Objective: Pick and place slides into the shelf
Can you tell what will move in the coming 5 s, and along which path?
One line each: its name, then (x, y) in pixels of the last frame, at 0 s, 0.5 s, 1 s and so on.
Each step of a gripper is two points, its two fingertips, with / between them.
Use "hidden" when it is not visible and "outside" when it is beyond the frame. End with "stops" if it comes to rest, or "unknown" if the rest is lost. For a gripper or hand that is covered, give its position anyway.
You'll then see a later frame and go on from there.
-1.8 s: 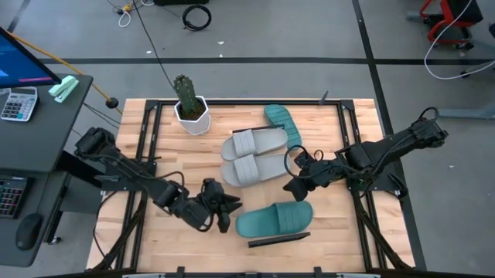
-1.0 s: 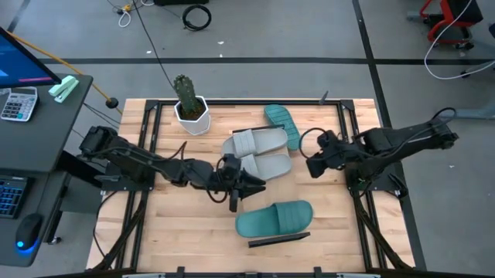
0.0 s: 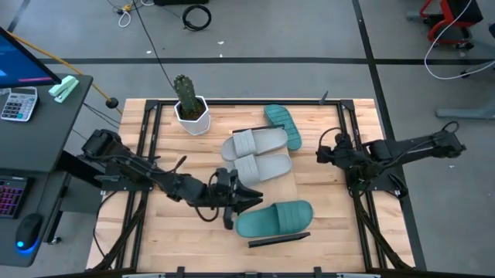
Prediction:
teal slide sandal: (284, 127) (284, 127) (283, 127) (282, 127) (280, 126) (283, 124) (288, 123) (293, 107) (292, 99) (281, 114) (277, 134)
robot's left gripper: (263, 195)/(263, 199) (244, 179)/(244, 184) (227, 158)/(227, 163) (227, 140)/(228, 144) (228, 134)/(229, 139) (228, 136)/(229, 140) (228, 141)/(229, 145) (228, 142)/(229, 145) (229, 141)/(230, 145) (230, 133)/(231, 136) (214, 118)/(215, 121)
robot's right gripper: (316, 153)/(319, 153) (308, 138)/(312, 143) (300, 137)/(306, 144) (292, 137)/(298, 142) (289, 131)/(292, 135) (288, 131)/(290, 133) (297, 128)/(298, 130) (304, 119)/(305, 120) (308, 110)/(309, 109) (301, 119)/(302, 117) (301, 150)/(300, 146)

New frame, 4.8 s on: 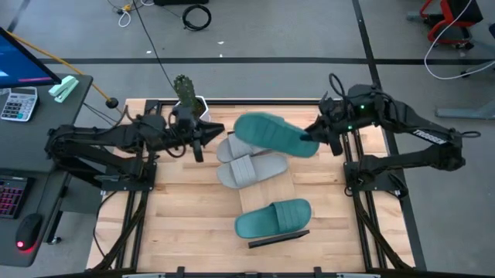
teal slide sandal: (276, 134) (278, 132) (279, 131) (282, 127) (275, 125) (276, 134) (271, 134) (266, 134) (262, 135) (259, 135) (266, 123)
robot's left gripper: (225, 126)/(226, 129) (209, 114)/(209, 116) (224, 126)/(225, 130) (224, 123)/(223, 129) (230, 124)/(230, 129) (236, 122)/(236, 128) (249, 121)/(252, 133) (262, 126)/(264, 143) (263, 120)/(264, 139) (266, 123)/(265, 138) (265, 117)/(265, 124)
robot's right gripper: (300, 138)/(299, 135) (299, 159)/(298, 155) (303, 155)/(302, 151) (305, 133)/(306, 128) (302, 134)/(303, 129) (306, 141)/(306, 135) (303, 139)/(304, 134) (297, 142)/(297, 137) (289, 140)/(289, 135) (285, 141)/(284, 136) (286, 133)/(286, 122)

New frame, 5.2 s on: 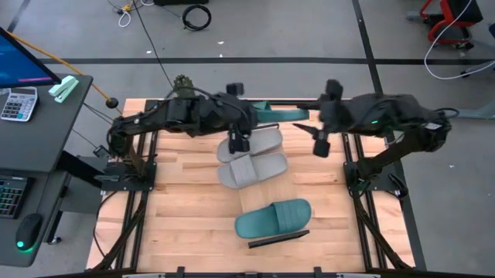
teal slide sandal: (270, 115) (269, 113) (276, 136) (288, 154) (246, 154) (233, 139) (231, 136) (228, 136) stops
robot's left gripper: (261, 109)/(262, 117) (256, 112)/(258, 120) (262, 130)/(263, 139) (278, 154)/(278, 164) (241, 153)/(240, 162) (231, 140)/(227, 148) (229, 135)/(225, 142) (225, 134)/(221, 142) stops
robot's right gripper: (292, 127)/(295, 110) (308, 139)/(310, 124) (314, 137)/(316, 123) (323, 137)/(324, 124) (316, 153)/(316, 140) (284, 164)/(287, 152) (276, 155)/(281, 144) (276, 151)/(281, 140) (266, 160)/(270, 149) (261, 159)/(266, 148) (260, 155)/(265, 145)

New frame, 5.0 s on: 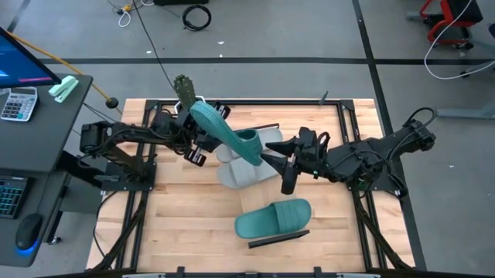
teal slide sandal: (227, 133) (225, 131) (222, 129) (223, 126) (225, 124) (226, 121) (236, 116) (241, 112) (245, 107) (252, 104) (264, 92)
robot's left gripper: (225, 132)/(221, 139) (220, 128)/(216, 136) (220, 127)/(216, 135) (221, 123)/(217, 131) (222, 122)/(218, 130) (223, 121)/(219, 130) (227, 118)/(220, 129) (233, 118)/(226, 128) (238, 112)/(232, 121) (241, 105)/(235, 114) (250, 107)/(244, 118)
robot's right gripper: (260, 155)/(265, 145) (259, 154)/(264, 144) (258, 166)/(261, 153) (250, 169)/(254, 147) (241, 156)/(247, 139) (244, 150)/(245, 146) (259, 139)/(261, 135) (266, 133)/(268, 128) (267, 133)/(269, 129) (270, 136)/(272, 132) (285, 122)/(287, 118)

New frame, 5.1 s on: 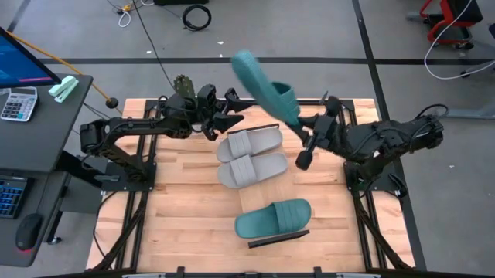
teal slide sandal: (267, 90) (277, 116) (279, 138) (275, 157) (271, 176) (270, 185) (270, 187) (268, 190) stops
robot's left gripper: (250, 105)/(242, 116) (245, 92)/(235, 106) (222, 73)/(212, 89) (223, 82)/(211, 97) (226, 92)/(212, 108) (226, 92)/(212, 109) (226, 92)/(212, 109) (226, 92)/(212, 109) (226, 93)/(212, 109) (227, 101)/(211, 117) (229, 108)/(212, 124)
robot's right gripper: (286, 122)/(288, 118) (301, 137)/(303, 133) (303, 170)/(304, 166) (304, 183)/(304, 179) (299, 186)/(298, 182) (299, 187)/(298, 183) (300, 188)/(299, 184) (293, 188)/(292, 185) (290, 181)/(290, 178) (291, 190)/(290, 186) (290, 191)/(289, 187)

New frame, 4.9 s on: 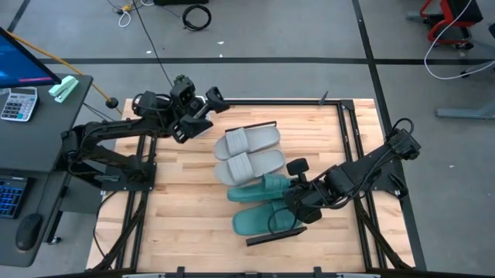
robot's left gripper: (228, 107)/(211, 123) (230, 112)/(213, 128) (231, 112)/(214, 128) (237, 127)/(221, 142) (244, 159)/(228, 173) (244, 168)/(227, 182) stops
robot's right gripper: (290, 190)/(289, 187) (294, 199)/(291, 190) (300, 202)/(296, 189) (309, 179)/(314, 168) (302, 181)/(309, 178) (301, 179)/(306, 178) (301, 181)/(306, 181) (303, 182)/(309, 184) (302, 180)/(308, 183) (298, 186)/(305, 189) (294, 187)/(297, 188)

